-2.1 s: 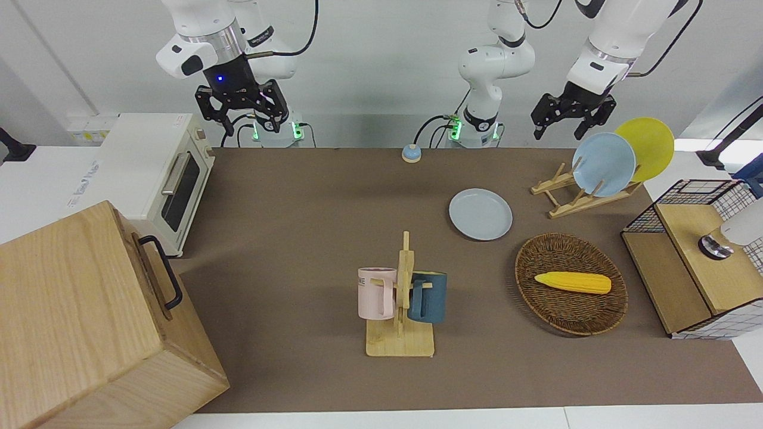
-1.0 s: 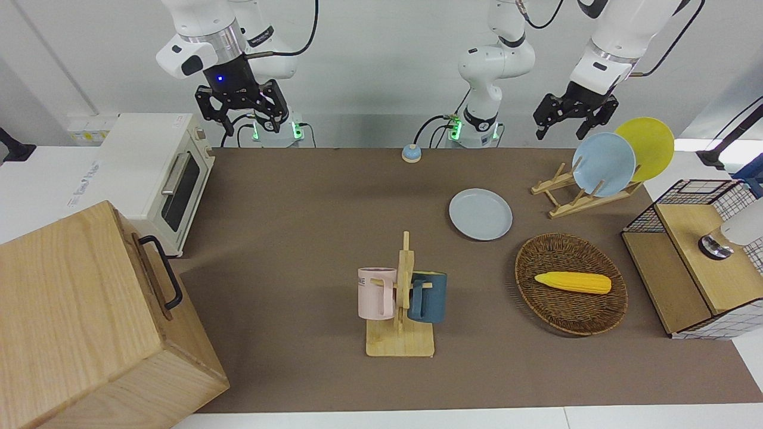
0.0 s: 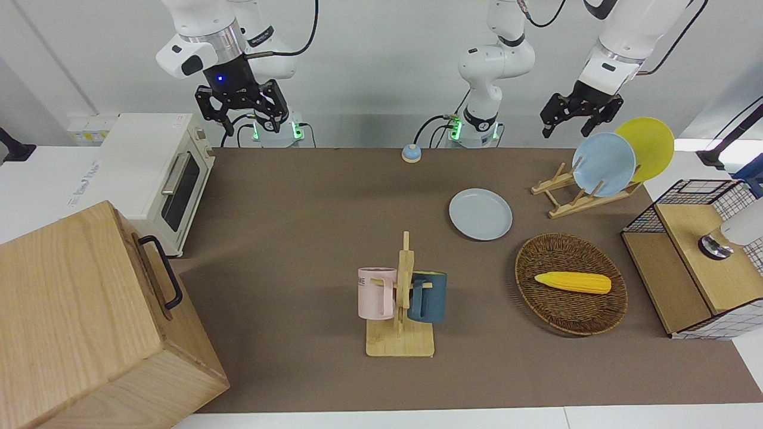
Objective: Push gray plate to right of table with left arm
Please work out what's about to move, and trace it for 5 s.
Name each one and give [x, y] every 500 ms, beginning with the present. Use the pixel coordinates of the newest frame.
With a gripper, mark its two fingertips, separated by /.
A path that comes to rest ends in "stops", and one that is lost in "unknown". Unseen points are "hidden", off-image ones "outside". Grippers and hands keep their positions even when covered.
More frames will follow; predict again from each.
gray plate: [480, 214] [480, 214] [480, 214] [480, 214] [480, 214] [480, 214] [480, 214] [480, 215] [480, 215] [478, 216] [461, 217]
right gripper: [546, 137]/[585, 136] [546, 138]/[585, 136] [537, 158]/[574, 157] [527, 177]/[561, 174] [519, 189]/[551, 186] [512, 196]/[541, 194] [498, 210]/[517, 209] [498, 212]/[512, 212] [501, 213]/[510, 213] [502, 213]/[507, 213] [485, 214]/[489, 213]

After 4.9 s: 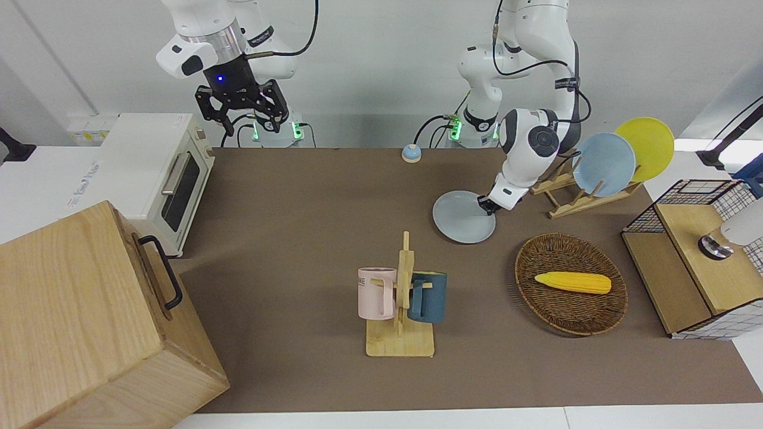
gray plate: [464, 217] [442, 217] [435, 216] [421, 215] [402, 213] [389, 213] [377, 213] [371, 214] [358, 213] [347, 211] [343, 211]
right gripper: [488, 214]/[492, 213] [465, 212]/[470, 212] [457, 211]/[462, 211] [444, 209]/[449, 209] [425, 207]/[430, 207] [412, 207]/[417, 207] [401, 207]/[405, 207] [395, 207]/[400, 207] [381, 207]/[386, 207] [371, 205]/[376, 205] [366, 207]/[373, 206]

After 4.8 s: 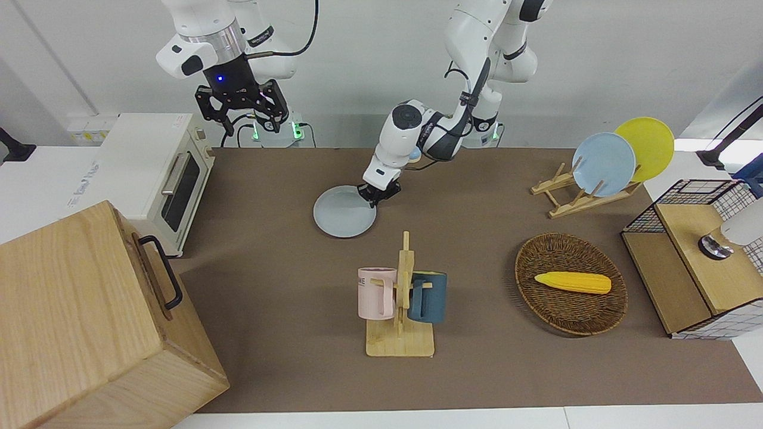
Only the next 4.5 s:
right gripper: [368, 206]/[373, 206] [362, 208]/[372, 207] [355, 208]/[374, 206] [352, 207]/[380, 204] [369, 205]/[400, 204] [408, 201]/[441, 201] [451, 196]/[487, 196] [485, 186]/[523, 186] [518, 154]/[557, 154] [533, 132]/[574, 132]

